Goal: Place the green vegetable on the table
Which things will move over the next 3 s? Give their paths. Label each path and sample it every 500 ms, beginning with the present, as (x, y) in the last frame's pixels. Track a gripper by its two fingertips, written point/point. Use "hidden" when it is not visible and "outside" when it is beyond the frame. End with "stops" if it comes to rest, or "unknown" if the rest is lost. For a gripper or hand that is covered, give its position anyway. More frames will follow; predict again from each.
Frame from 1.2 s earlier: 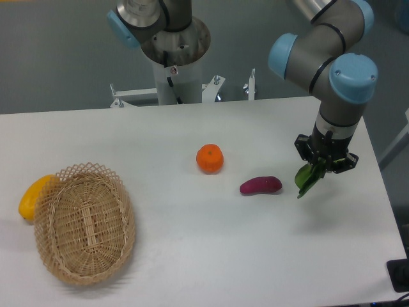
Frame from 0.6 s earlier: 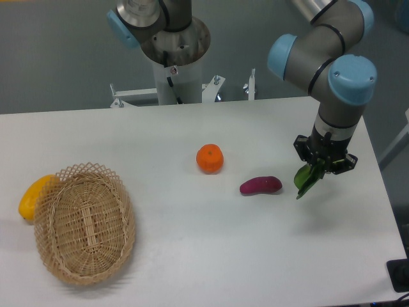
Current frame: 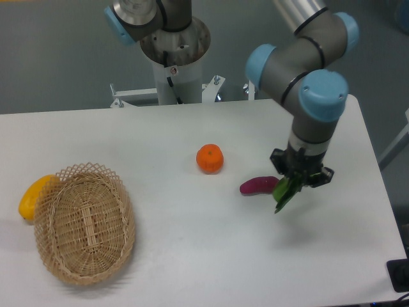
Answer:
green bok choy: (287, 191) (246, 207) (226, 219) (206, 231) (212, 240) (226, 246) (226, 246)
gripper: (301, 187)/(290, 182) (261, 204)/(249, 199) (216, 219)/(206, 214) (210, 226)/(190, 217) (220, 226)/(188, 211) (269, 214)/(234, 201) (314, 191)/(279, 175)

